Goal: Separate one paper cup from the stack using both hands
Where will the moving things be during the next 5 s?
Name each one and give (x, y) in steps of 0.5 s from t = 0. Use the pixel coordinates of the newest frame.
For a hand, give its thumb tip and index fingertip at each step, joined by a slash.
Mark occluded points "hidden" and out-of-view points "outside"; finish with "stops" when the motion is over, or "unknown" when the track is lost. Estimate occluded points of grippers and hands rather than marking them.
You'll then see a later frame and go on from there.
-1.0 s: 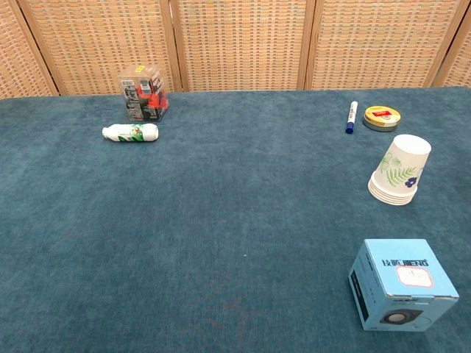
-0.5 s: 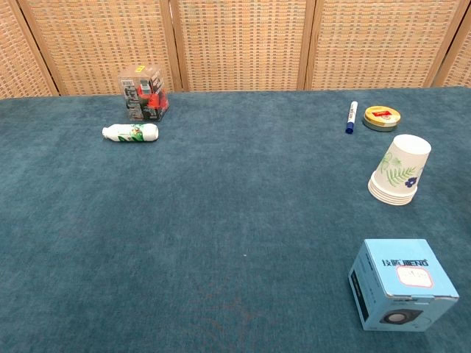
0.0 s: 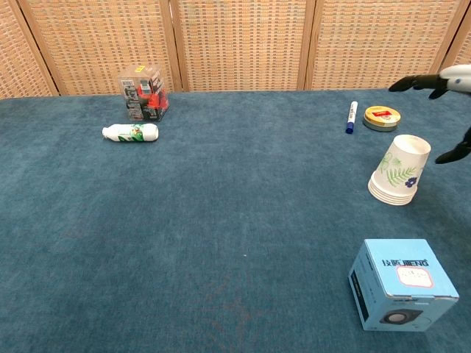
white paper cup with blue flower print: (400, 167) (399, 166) (394, 160) (347, 118) (283, 104) (270, 102) (261, 102) (257, 106) (258, 109) (261, 109) (269, 105)
stack of nested white paper cups: (398, 172) (397, 171) (391, 165) (342, 123) (277, 109) (263, 106) (254, 106) (249, 109) stops
left robot hand: outside outside outside outside (105, 112)/(103, 15) (158, 121)/(172, 63) (194, 118)/(205, 80) (211, 110)/(219, 85) (217, 102)/(221, 90) (220, 100)/(222, 93) (219, 98)/(220, 93)
right robot hand: (436, 162)/(389, 90) (405, 174)/(381, 137) (394, 168)/(382, 142) (350, 114)/(343, 93) (281, 93)/(283, 79) (268, 88)/(272, 76) (260, 87)/(266, 76) (256, 90)/(261, 80) (257, 92)/(262, 83) (261, 93)/(266, 83) (268, 90)/(272, 81)

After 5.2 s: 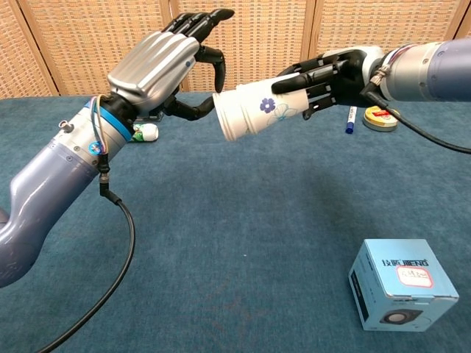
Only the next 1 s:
white paper cup with blue flower print: (273, 102) (313, 98) (352, 117)
stack of nested white paper cups: (250, 110) (175, 108) (97, 110)
left robot hand: (217, 98)/(219, 92) (156, 85)/(161, 78) (81, 87)/(86, 81)
right robot hand: (272, 88)/(275, 79) (312, 88)/(313, 76) (350, 116)/(346, 97)

